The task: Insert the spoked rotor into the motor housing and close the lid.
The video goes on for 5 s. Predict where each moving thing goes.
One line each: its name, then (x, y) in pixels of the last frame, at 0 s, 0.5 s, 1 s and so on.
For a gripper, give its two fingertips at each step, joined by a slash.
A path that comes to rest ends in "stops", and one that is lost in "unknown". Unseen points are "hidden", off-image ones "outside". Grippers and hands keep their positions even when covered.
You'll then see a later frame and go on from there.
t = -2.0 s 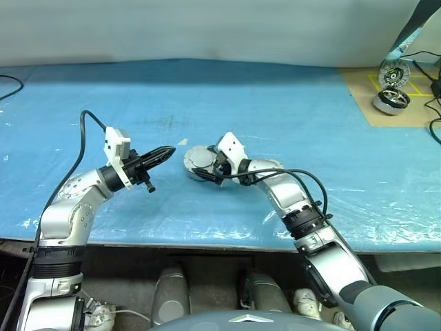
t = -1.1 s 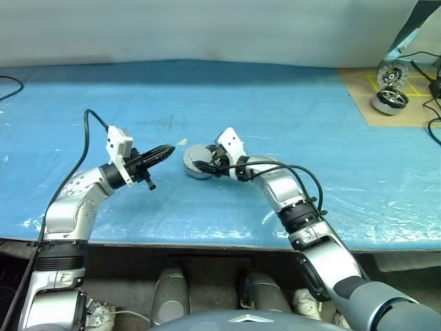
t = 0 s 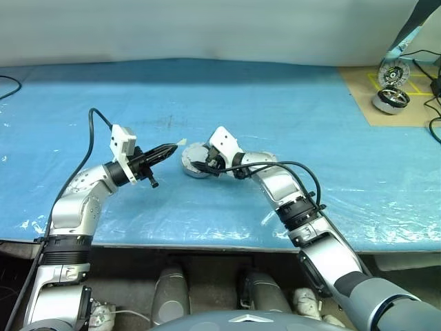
silver motor housing with lid: (198, 161) (193, 159) (188, 157) (190, 157) (193, 157) (196, 157) (201, 163) (209, 172) (215, 179) (217, 181) (220, 182)
left gripper: (178, 145)/(176, 147) (178, 145)/(177, 147) (179, 146)/(178, 148) (180, 146)/(178, 148) (180, 146)/(179, 148) (181, 146)/(180, 149) (183, 147)/(182, 150) (186, 149)/(185, 152) (198, 162)/(197, 164) (206, 172)/(205, 174) (207, 177)/(205, 179)
right gripper: (190, 163)/(203, 146) (185, 162)/(198, 145) (180, 161)/(193, 144) (182, 161)/(195, 144) (185, 161)/(197, 144) (188, 161)/(200, 143) (193, 166)/(205, 149) (202, 176)/(212, 157) (208, 183)/(218, 164) (210, 184)/(220, 166) (213, 187)/(224, 166)

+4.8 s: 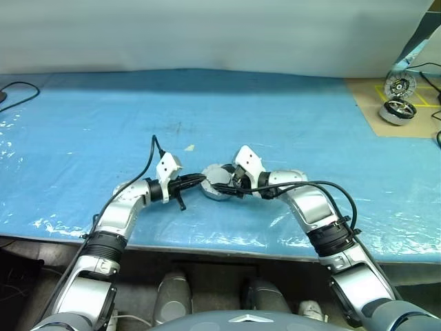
silver motor housing with lid: (218, 182) (221, 182) (221, 181) (221, 181) (219, 181) (212, 181) (204, 178) (204, 159) (203, 139) stops
left gripper: (206, 176)/(205, 178) (208, 178)/(207, 180) (208, 176)/(206, 178) (207, 175)/(205, 177) (206, 175)/(205, 177) (199, 174)/(198, 177) (193, 163)/(192, 165) (188, 154)/(187, 159) (184, 144)/(183, 153) (193, 130)/(190, 146) (209, 125)/(204, 140)
right gripper: (212, 185)/(221, 167) (216, 188)/(227, 164) (228, 168)/(242, 155) (233, 177)/(238, 177) (223, 176)/(227, 185) (220, 174)/(223, 181) (214, 176)/(218, 181) (216, 155)/(219, 163) (218, 134)/(219, 145) (219, 129)/(220, 139) (220, 131)/(221, 142)

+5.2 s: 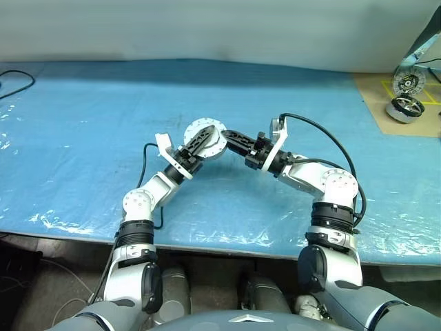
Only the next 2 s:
silver motor housing with lid: (205, 139) (205, 139) (194, 140) (179, 142) (165, 143)
left gripper: (214, 126)/(209, 139) (214, 127)/(209, 139) (201, 126)/(197, 139) (186, 126)/(182, 140) (170, 126)/(167, 141)
right gripper: (221, 132)/(222, 142) (218, 130)/(221, 143) (222, 130)/(226, 144) (227, 133)/(231, 143) (233, 137)/(236, 141)

